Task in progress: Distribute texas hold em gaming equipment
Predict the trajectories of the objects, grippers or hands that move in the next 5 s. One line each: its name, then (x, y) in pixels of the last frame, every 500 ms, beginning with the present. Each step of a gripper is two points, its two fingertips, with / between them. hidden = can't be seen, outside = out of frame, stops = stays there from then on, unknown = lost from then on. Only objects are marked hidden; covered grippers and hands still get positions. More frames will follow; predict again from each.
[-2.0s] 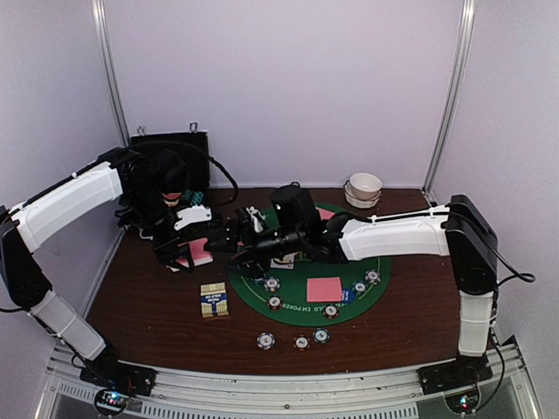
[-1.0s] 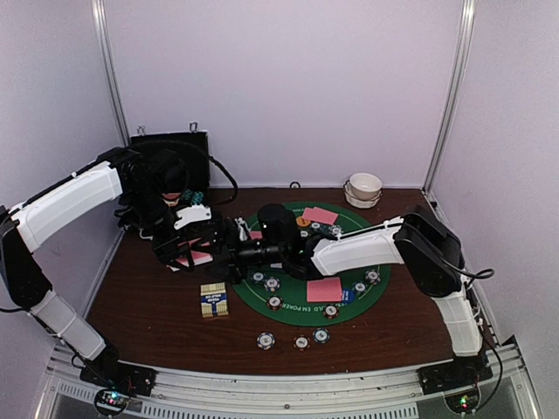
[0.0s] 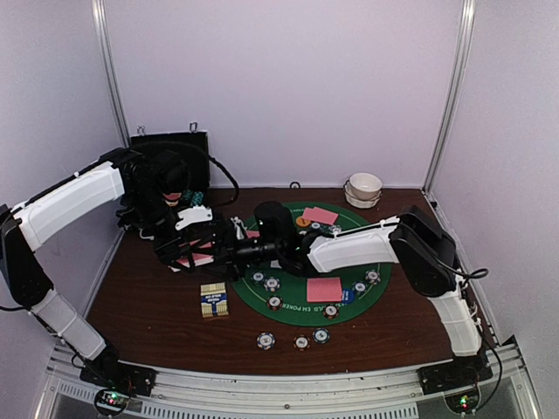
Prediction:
red-backed number card: (194, 251) (199, 250) (204, 249) (208, 246) (221, 240) (264, 221) (310, 222) hidden hidden hidden hidden
robot's right gripper: (193, 248)/(204, 268) (203, 248)/(213, 263) (213, 247)/(216, 253) (216, 246)/(216, 246) (235, 237)/(235, 237) (274, 214)/(274, 214) (311, 215)/(311, 215) (298, 240)/(298, 240) (291, 257)/(292, 253) (292, 273)/(297, 250) (300, 211)/(333, 197)

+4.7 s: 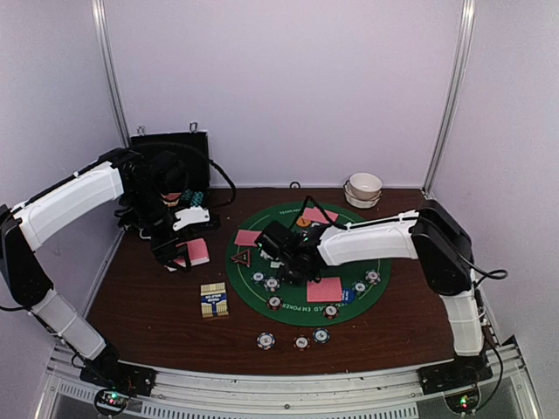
red-backed face card: (190, 251) (190, 251) (190, 251) (190, 250) (190, 249) (190, 249) (191, 249) (200, 247) (209, 248) (219, 249) (268, 220)
robot's right gripper: (292, 269)/(305, 240) (299, 194)/(331, 192) (252, 232)/(278, 246) (214, 246)/(233, 267) (201, 245)/(217, 269) (192, 244)/(207, 268) (187, 247)/(200, 267) (198, 245)/(210, 260) (210, 245)/(216, 253) (226, 248)/(226, 248) (270, 212)/(270, 212)

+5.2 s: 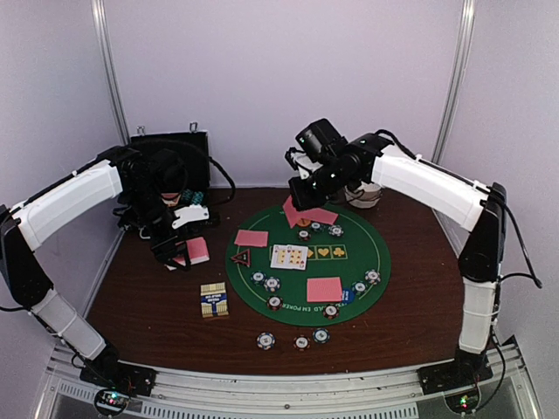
red-backed face card: (297, 209) hidden hidden hidden (310, 260) stops
red-backed playing card: (190, 250) (190, 250) (190, 250) (190, 250) (190, 250) (190, 249) (190, 248) (191, 246) (191, 245) (195, 244) (203, 242)
robot's right gripper: (295, 205)/(295, 205) (310, 247)/(310, 247) (304, 251)/(305, 249) (302, 271)/(309, 250) (297, 257)/(320, 235) (236, 234)/(264, 247) (210, 241)/(229, 266) (200, 244)/(217, 269) (186, 242)/(201, 267) (194, 244)/(206, 262) (207, 240)/(212, 249)

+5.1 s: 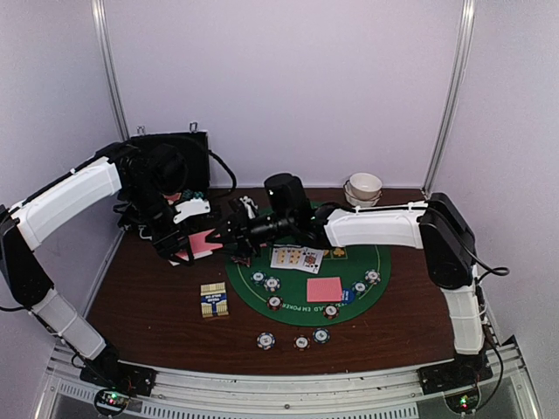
red-backed playing card: (204, 242) (206, 240) (250, 233) (304, 230) (322, 238) (330, 248) (328, 253) stops
robot's right gripper: (208, 240)/(213, 247) (213, 239)/(213, 239) (252, 230)/(252, 230) (324, 227)/(324, 227) (338, 243)/(338, 243) (335, 244)/(340, 248) (335, 235)/(352, 244) (258, 225)/(278, 243) (212, 234)/(229, 255) (196, 239)/(211, 259) (191, 237)/(204, 257)

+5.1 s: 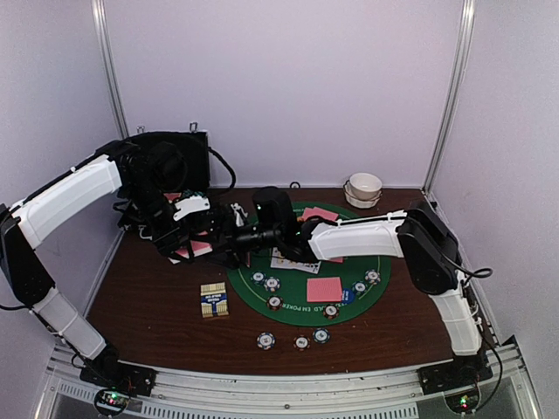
red-backed card deck: (190, 244) (190, 244) (191, 246) (191, 247) (190, 248) (187, 253) (185, 255) (184, 255) (182, 257) (180, 259) (177, 262)
red-backed playing card: (192, 242) (193, 242) (204, 242) (206, 241) (222, 238) (292, 238) (328, 251) (331, 256) stops
robot's left gripper: (189, 243)/(192, 261) (189, 243)/(192, 261) (189, 244)/(193, 262) (189, 244)/(192, 262) (188, 246)/(191, 264) (185, 250)/(188, 269) (181, 252)/(185, 270) (180, 252)/(184, 270) (180, 253)/(184, 271) (180, 255)/(183, 273) (178, 257)/(181, 275)
robot's right gripper: (190, 237)/(203, 257) (189, 237)/(200, 256) (205, 234)/(214, 248) (212, 235)/(216, 240) (229, 233)/(229, 233) (295, 229)/(295, 229) (340, 245)/(340, 245) (339, 254)/(339, 254) (339, 249)/(339, 249) (338, 255)/(343, 257) (338, 251)/(354, 254)

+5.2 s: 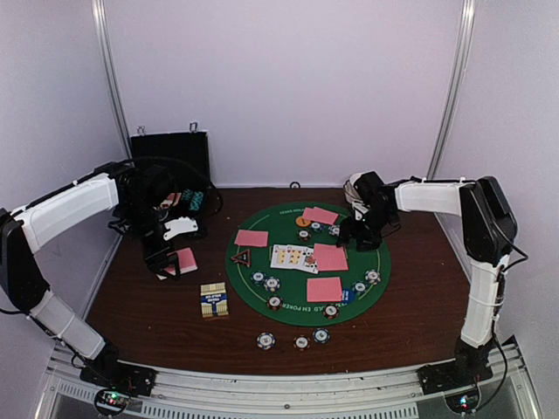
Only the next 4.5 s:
red-backed card deck: (176, 263) (169, 289) (176, 298) (179, 298) (181, 300) stops
robot's left gripper: (174, 260)/(178, 278) (165, 289)/(169, 307) (174, 293)/(178, 311) (177, 292)/(180, 310) (179, 290)/(184, 316) (179, 248)/(190, 274) (144, 245)/(167, 254) (146, 242)/(170, 251) (143, 243)/(169, 250) (142, 240)/(168, 247)
robot's right gripper: (337, 246)/(357, 249) (345, 229)/(374, 236) (355, 237)/(385, 245) (357, 236)/(387, 245) (359, 235)/(388, 243) (375, 230)/(408, 235) (423, 225)/(457, 227) (442, 236)/(474, 242) (417, 233)/(447, 234) (415, 227)/(446, 227)

